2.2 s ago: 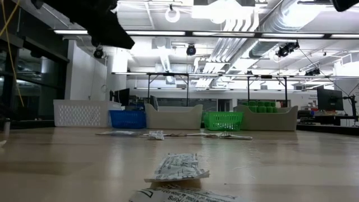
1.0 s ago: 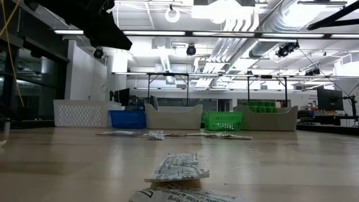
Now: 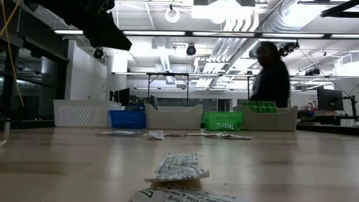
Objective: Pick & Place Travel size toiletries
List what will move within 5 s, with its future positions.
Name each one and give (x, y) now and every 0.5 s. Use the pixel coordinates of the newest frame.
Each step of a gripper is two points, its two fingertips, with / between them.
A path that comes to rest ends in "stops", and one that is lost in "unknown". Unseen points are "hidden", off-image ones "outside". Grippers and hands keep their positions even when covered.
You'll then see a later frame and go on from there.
printed white sachet: hidden hidden hidden hidden hidden (233, 63) (196, 69) (168, 66) (161, 56) (161, 57) (154, 63)
robot's left gripper: (130, 49)/(131, 46) (129, 50)/(131, 47) (129, 50)/(131, 47) (129, 51)/(130, 48) (128, 54)/(130, 51) (140, 62)/(140, 58) (158, 59)/(155, 50) (167, 59)/(166, 50) (164, 66)/(163, 58) (162, 63)/(162, 62) (156, 73)/(156, 73)
robot's right gripper: outside outside outside outside outside (269, 63)/(270, 63) (210, 65)/(210, 65) (181, 66)/(181, 66) (173, 53)/(173, 53) (174, 55)/(174, 55) (174, 42)/(176, 44)

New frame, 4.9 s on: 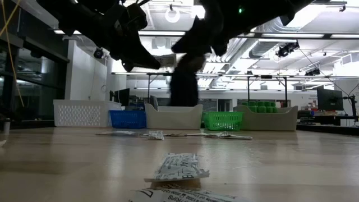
printed white sachet: (159, 61) (132, 72) (114, 92) hidden hidden hidden hidden hidden hidden hidden hidden
robot's left gripper: (159, 68)/(159, 68) (129, 75)/(129, 75) (107, 91)/(107, 91) (101, 95)/(107, 96) (113, 75)/(118, 75) (118, 67)/(121, 66) (116, 68)/(120, 67) (115, 69)/(118, 68) stops
robot's right gripper: (173, 50)/(174, 51) (196, 28)/(201, 39) (199, 28)/(203, 39) (200, 29)/(204, 40) (228, 56)/(230, 66) (358, 29)/(338, 64) outside outside outside outside outside

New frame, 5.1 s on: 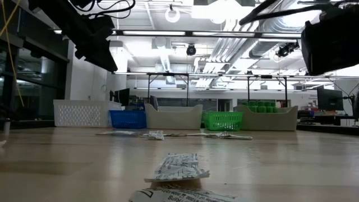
printed white sachet: hidden (265, 104) (203, 81) (179, 69) (165, 61) (163, 62) (165, 65) (151, 71) (118, 83) (105, 97) hidden
robot's left gripper: (114, 71)/(117, 70) (119, 71)/(122, 69) (145, 74)/(146, 71) (166, 67)/(163, 58) (170, 68)/(169, 58) (169, 69)/(169, 61) (166, 71)/(166, 70) (160, 77)/(160, 77) (121, 83)/(121, 83) (105, 92)/(105, 92) (99, 93)/(105, 95)
robot's right gripper: outside (284, 92)/(284, 92) (213, 71)/(213, 71) (195, 65)/(195, 65) (180, 62)/(180, 62) (179, 58)/(180, 59) (179, 59)/(179, 59) (192, 38)/(196, 42) (219, 20)/(222, 29) (220, 22)/(222, 30) (221, 23)/(224, 31)

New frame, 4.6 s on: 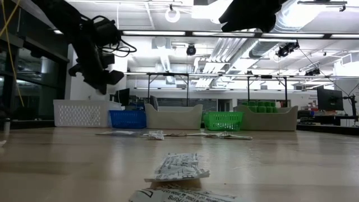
white paper bandage packet: (235, 136) (235, 136) (235, 136) (235, 136) (235, 136) (235, 136) (235, 136) (233, 136) (230, 136) (227, 136) (207, 107)
robot's left gripper: (103, 93)/(104, 93) (102, 93)/(108, 95) (114, 77)/(119, 76) (117, 63)/(119, 60) (111, 58)/(112, 53) (107, 65)/(107, 61) (105, 68)/(105, 64) (103, 71)/(103, 67) (102, 73)/(102, 69) stops
robot's right gripper: (220, 22)/(222, 30) (224, 27)/(227, 35) (238, 44)/(241, 50) (238, 49)/(243, 56) (240, 59)/(241, 67) (243, 93)/(240, 96) (247, 133)/(243, 131) (242, 136)/(239, 134) (246, 152)/(244, 149) (250, 152)/(249, 151) (231, 126)/(231, 126)

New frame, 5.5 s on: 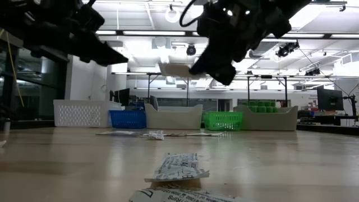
white paper bandage packet: (182, 71) (173, 58) (171, 53) (170, 53) (170, 57) (162, 67) (123, 83) (104, 98) hidden hidden hidden
robot's left gripper: (128, 60)/(123, 57) (152, 48)/(141, 52) (168, 50)/(156, 57) (165, 51)/(162, 54) (162, 56)/(162, 56) (160, 71)/(160, 71) (113, 78)/(113, 78) (97, 96)/(100, 98) (104, 90)/(111, 92) (106, 75)/(110, 74) (99, 64)/(101, 63)
robot's right gripper: (192, 76)/(192, 76) (180, 61)/(180, 61) (178, 56)/(178, 57) (178, 56)/(178, 56) (177, 57)/(177, 57) (205, 41)/(202, 56) (220, 35)/(217, 51) (219, 37)/(217, 52) (218, 40)/(218, 55) (221, 42)/(221, 54) (208, 55)/(211, 65)

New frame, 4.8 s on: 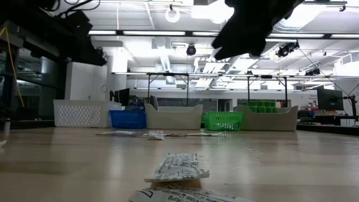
white paper bandage packet: (205, 134) (205, 134) (205, 134) (205, 134) (205, 134) (205, 134) (206, 134) (208, 133) (209, 133) (213, 134) (215, 134)
robot's left gripper: (103, 64)/(106, 63) (96, 70)/(97, 70) (95, 70)/(95, 70) (97, 64)/(97, 64) (97, 65)/(97, 65) (96, 67)/(96, 67) stops
robot's right gripper: (215, 49)/(217, 60) (200, 61)/(206, 71) (195, 62)/(205, 71) (189, 81)/(203, 89) (188, 104)/(203, 111) (202, 118)/(217, 124) (202, 118)/(216, 123) (206, 121)/(220, 124) (224, 137)/(228, 133) (221, 115)/(224, 113) (231, 125)/(230, 124)

